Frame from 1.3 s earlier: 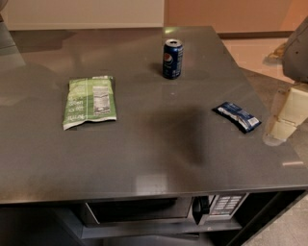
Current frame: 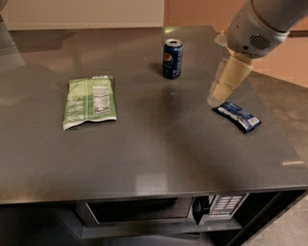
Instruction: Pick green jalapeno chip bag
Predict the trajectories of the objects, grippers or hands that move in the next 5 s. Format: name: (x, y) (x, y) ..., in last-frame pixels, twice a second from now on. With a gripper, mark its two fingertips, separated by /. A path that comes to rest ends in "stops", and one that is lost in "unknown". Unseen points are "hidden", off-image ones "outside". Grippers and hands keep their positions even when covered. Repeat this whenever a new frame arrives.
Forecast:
robot gripper: (213, 102)/(217, 40) (178, 93)/(190, 40) (149, 92)/(164, 44) (125, 93)/(142, 51) (109, 92)/(126, 57) (95, 92)/(114, 63) (89, 94)/(110, 69) (88, 97)/(110, 75) (89, 99)/(110, 78) (89, 99)/(109, 79) (91, 97)/(107, 82)

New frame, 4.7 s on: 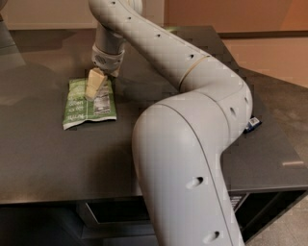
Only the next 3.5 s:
green jalapeno chip bag: (90, 101) (91, 94) (90, 90) (89, 88) (84, 83) (79, 74) (74, 60) (71, 49)
robot gripper: (90, 99)/(109, 80) (92, 96)/(106, 84) (93, 94)/(102, 86) (92, 92)/(98, 87) (87, 85)/(92, 82) (82, 76)/(88, 73) (77, 61)/(83, 58) (74, 49)/(80, 47)

